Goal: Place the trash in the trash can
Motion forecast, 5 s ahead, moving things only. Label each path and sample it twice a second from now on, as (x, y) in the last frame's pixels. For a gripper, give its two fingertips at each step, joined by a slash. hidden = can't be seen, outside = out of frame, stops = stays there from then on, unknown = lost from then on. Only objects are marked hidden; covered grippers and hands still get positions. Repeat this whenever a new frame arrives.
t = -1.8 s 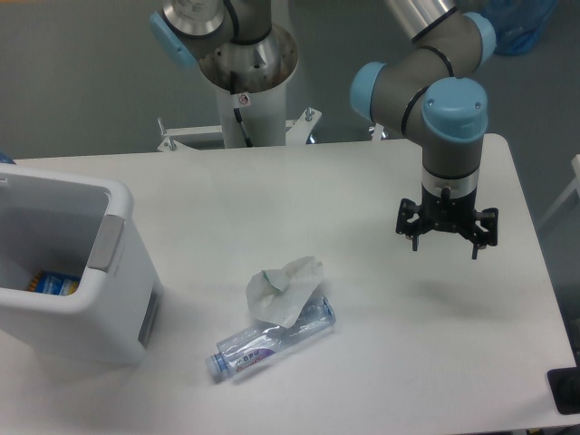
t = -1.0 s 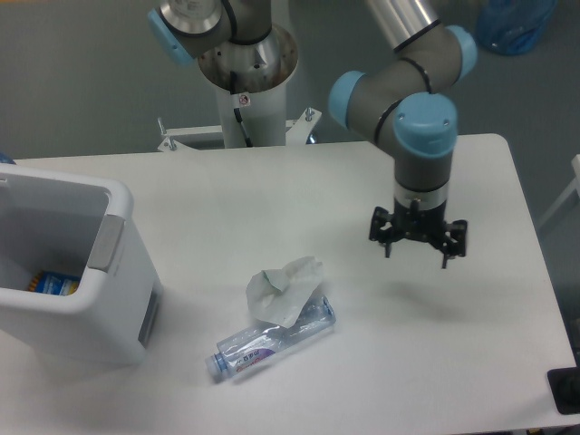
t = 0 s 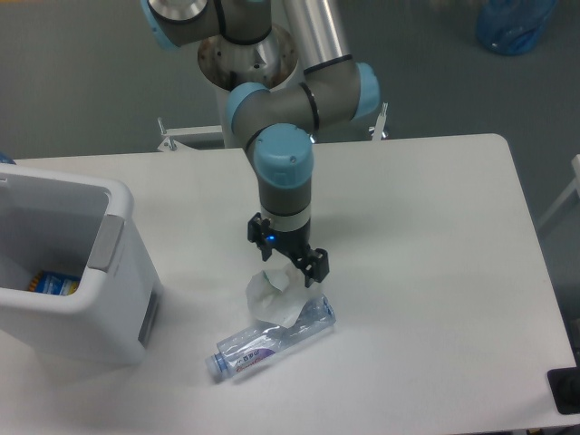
crumpled white wrapper: (284, 291) (285, 291) (286, 294) (276, 299) (218, 286) (51, 224) (74, 275) stops
gripper: (305, 282)/(265, 258) (283, 286)/(263, 274) (273, 279)/(273, 279) (269, 283)/(269, 283) (200, 271)/(200, 271) (61, 209)/(58, 207) (33, 190)/outside (245, 297)/(177, 268) (286, 345)/(231, 321) (264, 351)/(216, 327) (267, 360)/(223, 337)

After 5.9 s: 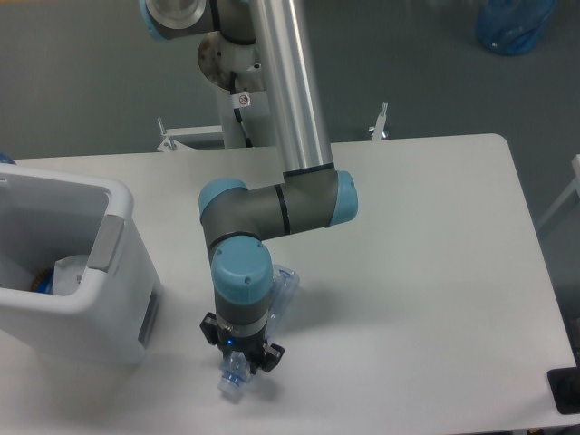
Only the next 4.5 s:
crumpled white wrapper: (72, 275) (72, 275) (72, 275) (72, 275) hidden hidden (68, 283) (65, 288) stops
clear plastic bottle: (260, 329) (240, 339) (219, 349) (164, 314) (79, 279) (38, 261) (46, 251) (41, 245) stops
gripper: (253, 367)/(231, 356) (258, 379)/(236, 368) (264, 380)/(234, 370) (179, 337)/(143, 318) (99, 304)/(58, 280) outside (25, 297)/outside (147, 304)/(73, 262) (297, 305)/(227, 273) (404, 299)/(346, 289)

